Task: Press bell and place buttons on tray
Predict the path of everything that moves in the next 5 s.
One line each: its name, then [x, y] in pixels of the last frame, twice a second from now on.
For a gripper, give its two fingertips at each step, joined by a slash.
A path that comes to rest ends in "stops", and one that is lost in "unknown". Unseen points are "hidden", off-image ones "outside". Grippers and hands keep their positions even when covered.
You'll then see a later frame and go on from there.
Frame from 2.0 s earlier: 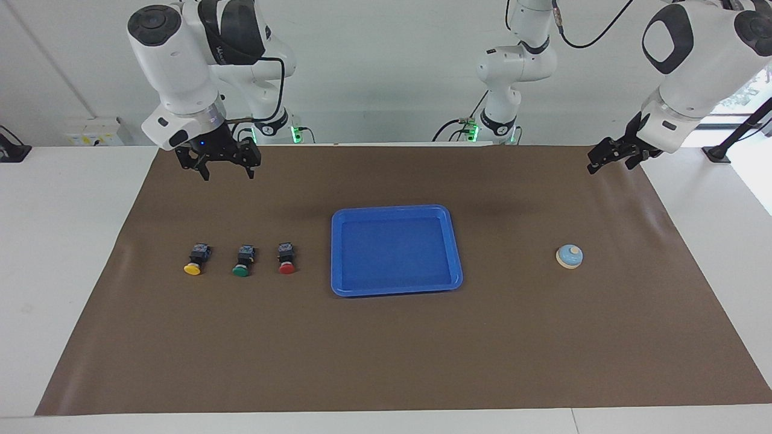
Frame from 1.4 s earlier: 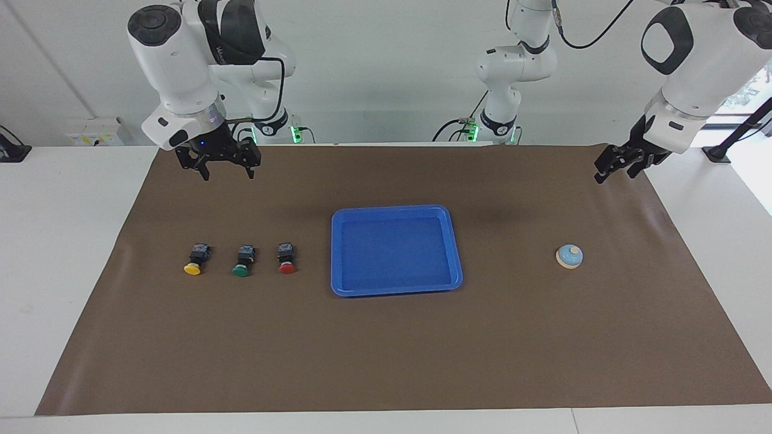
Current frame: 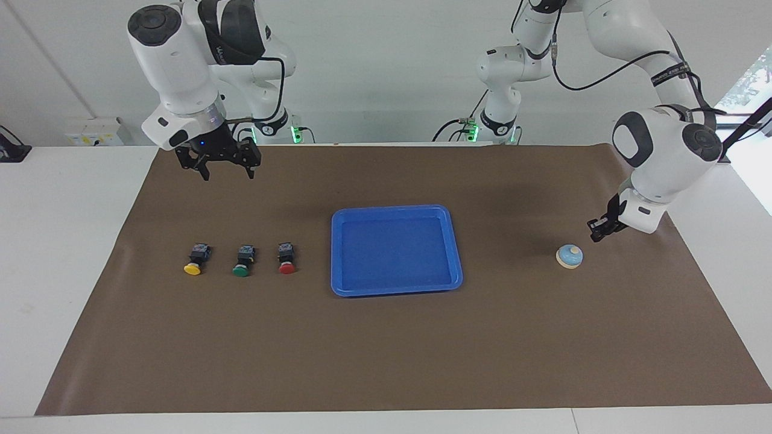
robot's left gripper: [598, 237]/[598, 237] [581, 244]/[581, 244] [579, 244]/[579, 244] [595, 228]/[598, 227] [588, 186]/[617, 180] [583, 169]/[616, 163] stops
robot's right gripper: [208, 177]/[250, 175] [208, 177]/[250, 175] [208, 177]/[250, 175] [208, 177]/[250, 175] [208, 177]/[250, 175] [208, 177]/[250, 175] [190, 187]/[231, 188] [181, 243]/[217, 246] [172, 250]/[205, 253] [183, 247]/[215, 249] [186, 252]/[214, 254]

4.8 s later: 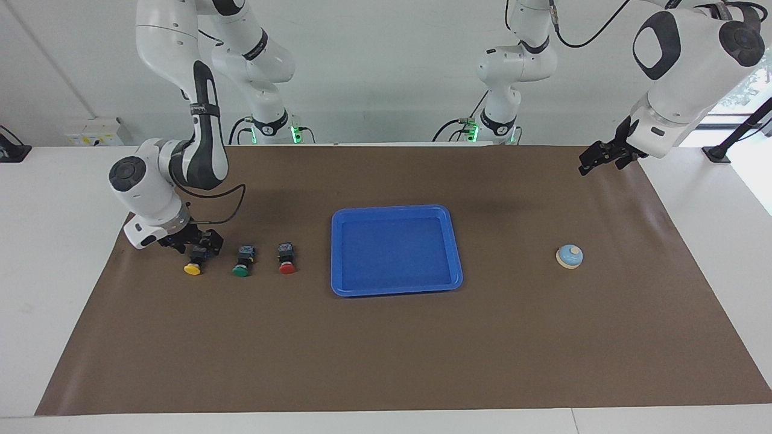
yellow push button: [197, 259] [198, 260] [221, 263] [314, 250] [351, 237] [353, 242] stops
robot's right gripper: [183, 251]/[215, 252] [194, 254]/[208, 255] [227, 260]/[243, 259] [333, 237]/[347, 234] [344, 236]/[357, 233] [347, 238]/[360, 237] [341, 238]/[366, 235] [280, 252]/[315, 249] [235, 257]/[268, 257] [231, 251]/[263, 254] [234, 252]/[262, 255]

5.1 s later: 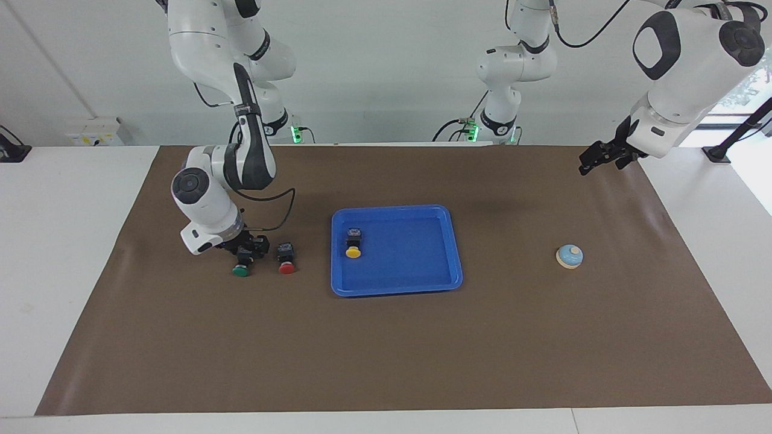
green push button: [244, 260] [241, 264] [351, 237] [375, 241] [382, 243] stops
robot's right gripper: [237, 253]/[257, 255] [238, 257]/[252, 257] [339, 235]/[353, 233] [366, 237]/[380, 236] [378, 236]/[391, 235] [373, 237]/[394, 236] [332, 242]/[366, 241] [258, 260]/[292, 259] [260, 262]/[294, 259] [263, 258]/[295, 256] [269, 256]/[292, 254]

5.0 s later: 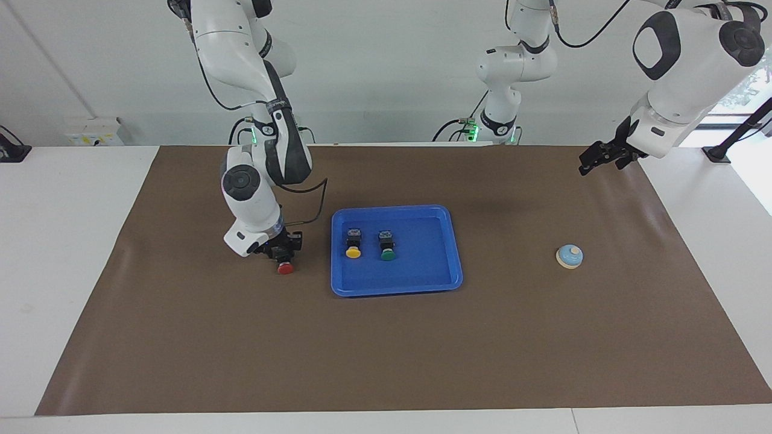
red push button: [285, 258] [294, 259] [344, 241] [393, 233] [418, 242] [419, 245] stops
robot's right gripper: [269, 256]/[292, 254] [282, 257]/[297, 256] [361, 228]/[376, 227] [406, 235]/[420, 234] [411, 240]/[425, 240] [405, 240]/[430, 239] [378, 231]/[413, 232] [281, 211]/[322, 208] [224, 193]/[266, 189] [200, 191]/[242, 189] [193, 187]/[235, 186]

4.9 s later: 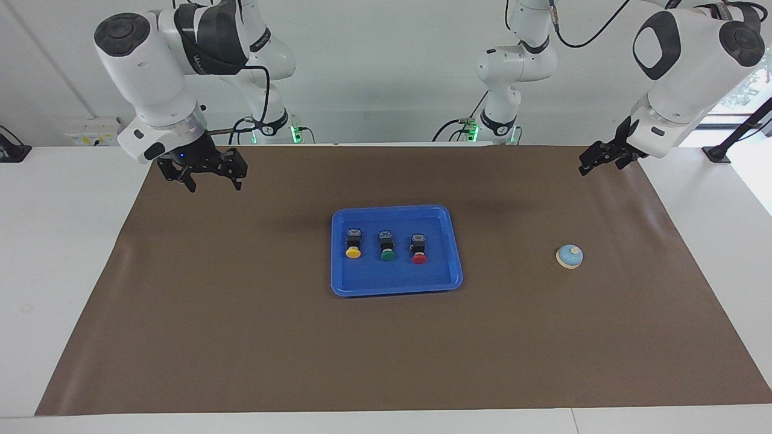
robot's left gripper: [587, 170]/[620, 163] [587, 170]/[620, 163] [587, 170]/[620, 163] [587, 170]/[620, 163] [587, 170]/[620, 163] [590, 172]/[624, 165] [613, 202]/[619, 200] [600, 245]/[600, 245] [586, 249]/[586, 249] [581, 249]/[582, 249] [594, 222]/[613, 217]

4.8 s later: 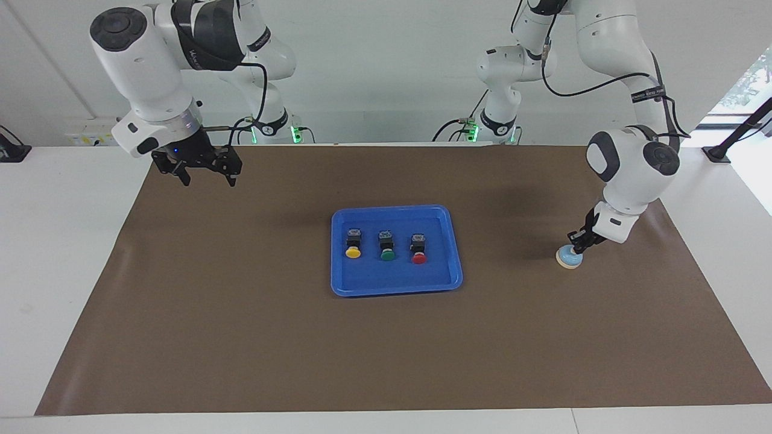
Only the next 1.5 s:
robot's left gripper: [590, 237]/[599, 234] [593, 194]/[625, 186] [593, 177]/[625, 170] [597, 180]/[630, 172]

